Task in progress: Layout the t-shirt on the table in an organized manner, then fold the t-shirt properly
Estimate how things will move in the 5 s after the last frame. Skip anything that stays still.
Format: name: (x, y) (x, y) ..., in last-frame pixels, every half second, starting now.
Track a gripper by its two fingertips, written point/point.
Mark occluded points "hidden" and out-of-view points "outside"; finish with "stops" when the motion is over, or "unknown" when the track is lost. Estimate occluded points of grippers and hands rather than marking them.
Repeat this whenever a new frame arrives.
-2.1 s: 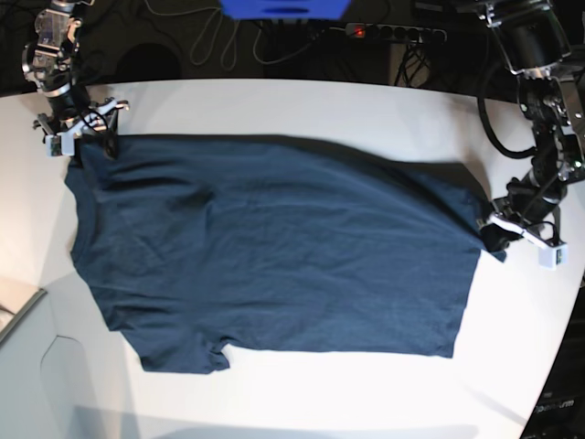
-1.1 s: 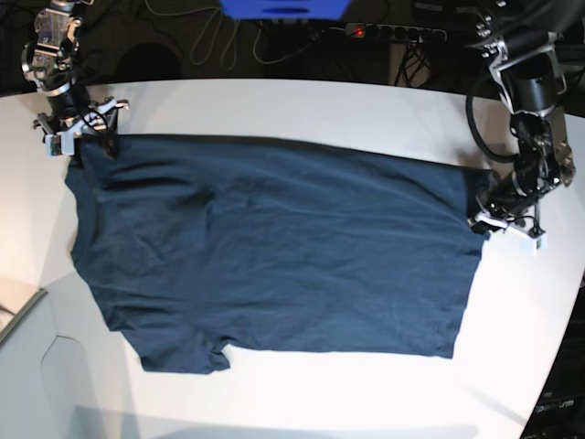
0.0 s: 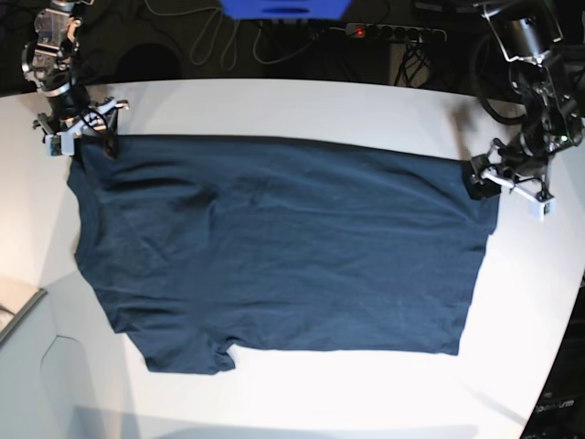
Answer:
dark blue t-shirt: (272, 247) (272, 247) (275, 239) (283, 216) (288, 203) (291, 199) stops
robot's left gripper: (504, 180)/(475, 191) (485, 180)/(484, 181) (488, 174)/(487, 175) (498, 143)/(496, 144) (514, 137)/(512, 138) (513, 133)/(500, 136) (559, 161)/(534, 169) (555, 236)/(533, 249) (515, 272)/(491, 281) (498, 274)/(475, 284) (493, 259)/(470, 268)
robot's right gripper: (115, 152)/(88, 156) (116, 152)/(88, 157) (103, 147)/(101, 148) (105, 114)/(102, 115) (113, 97)/(107, 98) (113, 116)/(81, 122) (113, 207)/(81, 211) (132, 280)/(104, 282) (118, 274)/(90, 271) (130, 265)/(102, 264) (134, 261)/(126, 262)

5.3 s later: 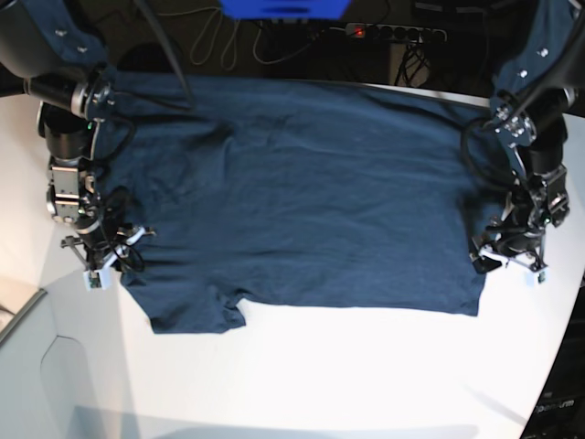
dark blue t-shirt: (293, 196) (293, 196) (292, 190) (292, 182) (294, 172) (295, 166) stops
robot's left gripper: (503, 251)/(480, 262) (487, 252)/(486, 252) (487, 241)/(486, 241) (507, 246)/(506, 247) (504, 200)/(503, 201) (507, 198)/(499, 201) (531, 217)/(503, 226) (516, 254)/(489, 264) (496, 251)/(476, 259) (485, 253)/(483, 253) (485, 252)/(484, 253)
robot's right gripper: (133, 261)/(126, 262) (130, 262)/(128, 262) (120, 253)/(118, 254) (114, 260)/(112, 261) (119, 203)/(117, 204) (132, 169)/(124, 172) (137, 199)/(107, 211) (133, 234)/(103, 244) (132, 240)/(103, 249) (143, 248)/(115, 255) (140, 257)/(115, 262)

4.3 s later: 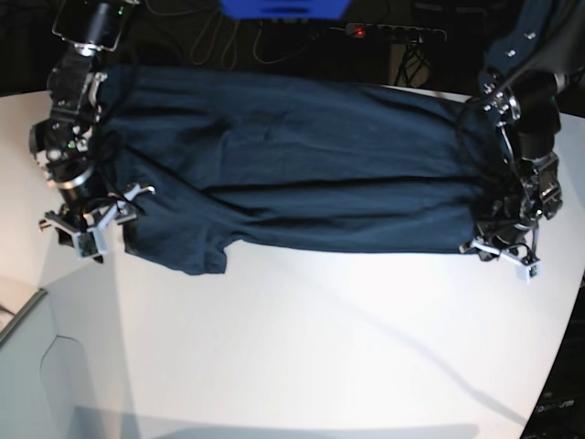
dark blue t-shirt: (295, 166) (295, 166) (295, 166) (292, 172) (291, 186) (295, 193) (300, 184) (299, 167) (292, 156) (292, 154) (292, 151)
robot's left gripper: (485, 253)/(484, 253) (485, 252)/(484, 253) (485, 252)/(484, 252) (485, 253)/(484, 253) (489, 295)/(488, 296) (492, 316)/(491, 316) (503, 300)/(501, 300) (515, 263)/(513, 263) (506, 227)/(504, 227) (519, 228)/(518, 229) (520, 218)/(518, 218)
robot's right gripper: (134, 249)/(105, 258) (145, 261)/(119, 266) (146, 243)/(121, 247) (132, 264)/(131, 264) (123, 321)/(122, 321) (75, 310)/(74, 310) (121, 257)/(120, 257) (124, 201)/(123, 201) (139, 149)/(139, 149) (131, 138)/(130, 138) (135, 128)/(134, 128)

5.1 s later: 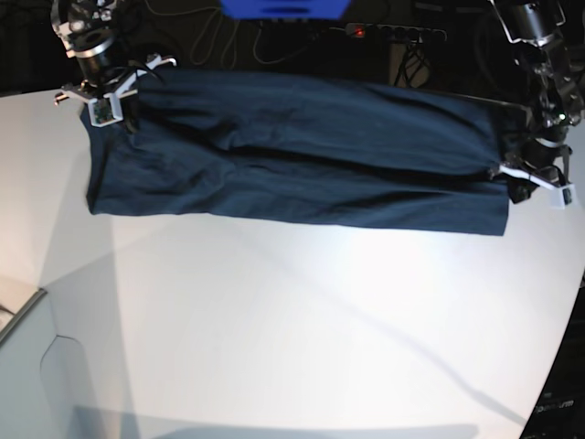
dark blue t-shirt: (292, 151) (292, 150) (292, 150) (292, 153) (292, 156) (288, 161) (271, 165) (254, 169) (243, 172) (238, 172) (238, 172)
robot's left gripper: (517, 201)/(516, 201) (513, 183)/(512, 184) (526, 180)/(506, 187) (523, 174)/(505, 184) (514, 170)/(500, 177) (512, 185)/(509, 186) (498, 222)/(496, 224) (364, 213)/(361, 214) (286, 210)/(282, 210) (263, 207)/(259, 206) (265, 216)/(232, 207)
robot's right gripper: (136, 127)/(135, 127) (132, 128)/(131, 128) (136, 125)/(135, 125) (137, 136)/(137, 136) (139, 150)/(138, 150) (143, 161)/(142, 161) stops

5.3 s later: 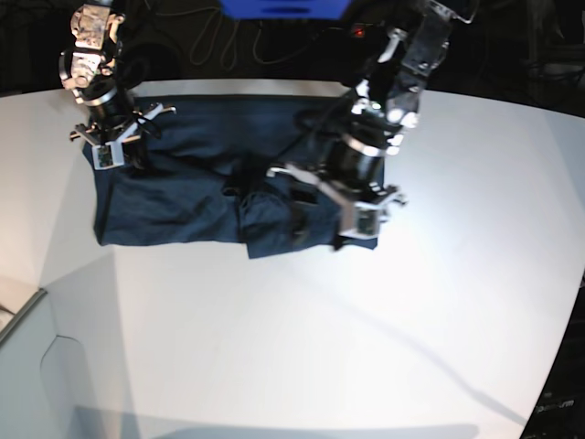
dark blue t-shirt: (238, 172) (238, 172) (238, 172) (237, 172) (235, 172) (236, 172) (238, 172) (240, 172) (245, 173) (257, 176) (292, 175)
robot's left gripper: (327, 242)/(292, 234) (355, 182)/(326, 182) (284, 171)/(254, 161) (251, 151)/(225, 130) (357, 179)/(326, 165) (384, 183)/(353, 172) (393, 188)/(362, 178) (453, 198)/(424, 197) (488, 174)/(462, 180) (486, 179)/(460, 186) (488, 161)/(462, 167)
robot's right gripper: (146, 161)/(145, 161) (146, 162)/(145, 162) (145, 162)/(145, 162) (147, 160)/(141, 161) (140, 164)/(108, 170) (129, 177)/(97, 180) (114, 179)/(85, 178) (130, 181)/(117, 182) (117, 193)/(114, 193) (161, 216)/(158, 217) (328, 200)/(326, 203)

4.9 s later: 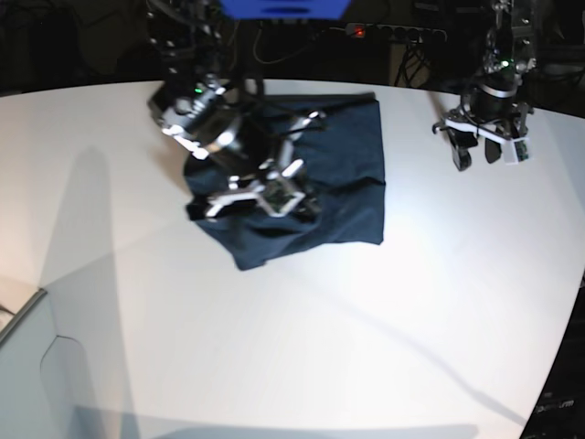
dark blue t-shirt: (288, 176) (315, 172) (325, 171) stops
robot's left gripper: (488, 162)/(462, 168) (485, 154)/(459, 160) (486, 142)/(460, 148) (523, 149)/(499, 156) (526, 149)/(503, 156) (525, 139)/(501, 146) (524, 141)/(500, 149) (525, 150)/(501, 157) (525, 149)/(502, 157) (524, 186)/(497, 192) (458, 203)/(412, 206)
robot's right gripper: (313, 207)/(311, 210) (390, 197)/(388, 201) (391, 167)/(374, 192) (325, 184)/(300, 212) (358, 149)/(342, 178) (400, 206)/(382, 238) (367, 145)/(347, 176) (351, 138)/(332, 166) (377, 89)/(366, 119) (369, 121)/(355, 154) (344, 141)/(327, 173)

